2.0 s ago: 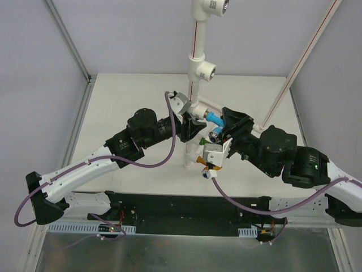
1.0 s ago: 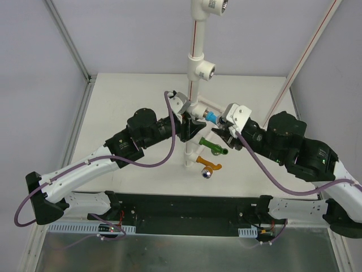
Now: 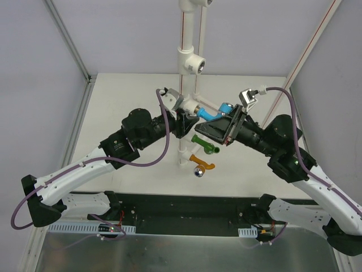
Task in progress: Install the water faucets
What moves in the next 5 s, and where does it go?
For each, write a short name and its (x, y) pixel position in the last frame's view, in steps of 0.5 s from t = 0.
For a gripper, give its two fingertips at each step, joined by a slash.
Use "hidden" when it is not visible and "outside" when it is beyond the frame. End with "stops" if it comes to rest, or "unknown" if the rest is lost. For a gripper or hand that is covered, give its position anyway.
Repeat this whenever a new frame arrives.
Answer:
blue faucet: (218, 114) (220, 117) (222, 120) (220, 127) (221, 133) (223, 136) (224, 135) (227, 134) stops
white pipe frame: (188, 83) (189, 85) (191, 88) (192, 89) (193, 90) (194, 91) (194, 91) (193, 92) (192, 92) (194, 92) (196, 92)
robot's left gripper: (197, 117)/(201, 122) (198, 119)/(202, 124) (200, 123)/(204, 127) (201, 125)/(205, 130) (203, 128)/(207, 133) (203, 128)/(207, 133) (202, 129)/(206, 134) (202, 132)/(205, 137) (202, 133)/(205, 138) stops
robot's right gripper: (195, 126)/(195, 127) (201, 122)/(198, 127) (204, 126)/(202, 131) (208, 123)/(201, 135) (209, 126)/(204, 137) (208, 127)/(206, 136) (205, 135)/(205, 138) (215, 151)/(217, 145) (215, 151)/(222, 134) (219, 146)/(227, 127) (211, 146)/(218, 126)

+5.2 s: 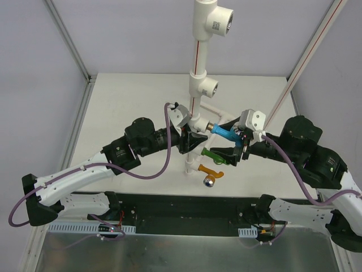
blue faucet: (228, 134) (227, 133) (223, 131) (220, 131) (219, 133) (223, 135) (222, 136) (221, 135) (221, 132) (221, 130) (222, 128)
robot's right gripper: (210, 148)/(217, 128) (209, 147)/(216, 128) (211, 142)/(219, 123) (211, 137)/(216, 120) (214, 134)/(217, 119) (213, 140)/(218, 124) (210, 145)/(214, 128) (208, 147)/(212, 131) (203, 145)/(207, 132) (202, 142)/(204, 138) (209, 126)/(204, 133)

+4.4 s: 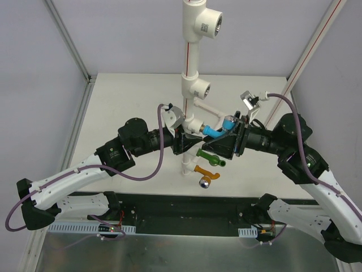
blue faucet: (221, 130) (222, 129) (223, 127) (224, 128) (224, 129) (226, 135) (228, 141) (220, 135) (213, 130) (207, 128) (204, 129)
white pipe frame: (190, 92) (190, 92) (191, 92) (191, 92) (191, 92) (184, 87) (176, 79) stops
robot's left gripper: (201, 136)/(203, 141) (201, 136)/(203, 141) (201, 136)/(204, 141) (201, 135)/(204, 141) (201, 136)/(204, 141) (192, 131)/(195, 136) (177, 104)/(183, 110) (146, 128)/(157, 142) (158, 125)/(160, 129) (175, 126)/(175, 132) (181, 123)/(183, 128)
robot's right gripper: (202, 144)/(204, 138) (208, 127)/(204, 133) (209, 127)/(204, 134) (208, 130)/(208, 133) (207, 135)/(212, 129) (209, 145)/(214, 137) (215, 146)/(220, 138) (212, 146)/(217, 139) (196, 132)/(199, 128) (197, 127)/(198, 124) (192, 130)/(194, 128)

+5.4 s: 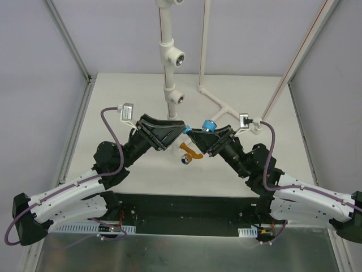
blue faucet: (203, 130) (204, 130) (204, 130) (205, 130) (205, 131) (198, 135) (193, 138) (193, 138) (197, 135) (202, 133) (203, 131)
robot's left gripper: (183, 122)/(184, 126) (185, 121)/(186, 125) (185, 121)/(185, 124) (186, 122)/(186, 125) (187, 123)/(187, 124) (181, 126)/(181, 127) (170, 127)/(170, 128) (172, 128)/(173, 129) (183, 126)/(184, 127) (183, 121)/(183, 123) (182, 121)/(182, 122)
robot's right gripper: (190, 132)/(192, 130) (191, 130)/(193, 129) (192, 130)/(193, 128) (193, 132)/(194, 129) (193, 132)/(194, 129) (196, 139)/(200, 134) (223, 131)/(241, 139) (232, 150)/(239, 151) (209, 144)/(210, 143) (204, 138)/(202, 138) (203, 132)/(200, 132)

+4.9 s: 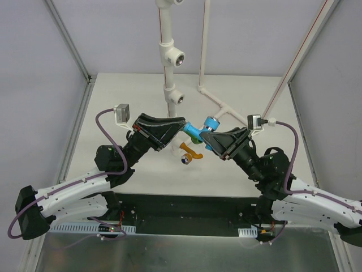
blue faucet: (203, 131) (203, 131) (206, 132) (207, 132) (205, 129) (203, 123) (206, 117) (209, 113) (214, 114) (211, 115) (207, 119)
white pipe frame: (176, 79) (176, 79) (176, 79) (176, 79) (176, 79) (176, 79) (177, 79) (178, 79) (184, 82) (186, 83) (187, 83)
robot's left gripper: (182, 121)/(182, 122) (183, 121)/(183, 122) (186, 124)/(186, 125) (187, 124)/(186, 125) (166, 125)/(168, 136) (160, 121)/(172, 127) (164, 108)/(175, 117) (182, 107)/(185, 111) (190, 117)/(193, 121) stops
robot's right gripper: (203, 132)/(201, 132) (202, 131)/(200, 131) (202, 130)/(199, 130) (201, 130)/(200, 130) (204, 136)/(206, 133) (195, 127)/(200, 121) (196, 117)/(201, 112) (205, 116)/(210, 110) (207, 116)/(212, 110) (204, 118)/(209, 111) (199, 122)/(204, 115)

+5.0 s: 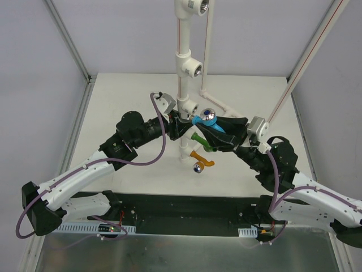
blue faucet: (206, 120) (211, 118) (211, 117) (212, 116) (212, 116) (213, 117) (211, 114) (208, 113) (208, 114) (207, 115) (209, 117)
robot's right gripper: (199, 122)/(204, 115) (205, 120)/(210, 113) (204, 119)/(209, 112) (205, 117)/(211, 110) (206, 115)/(212, 108) (205, 118)/(211, 112) (202, 117)/(208, 111) (201, 117)/(206, 111) (200, 118)/(205, 112) (199, 120)/(205, 113) (203, 121)/(208, 114)

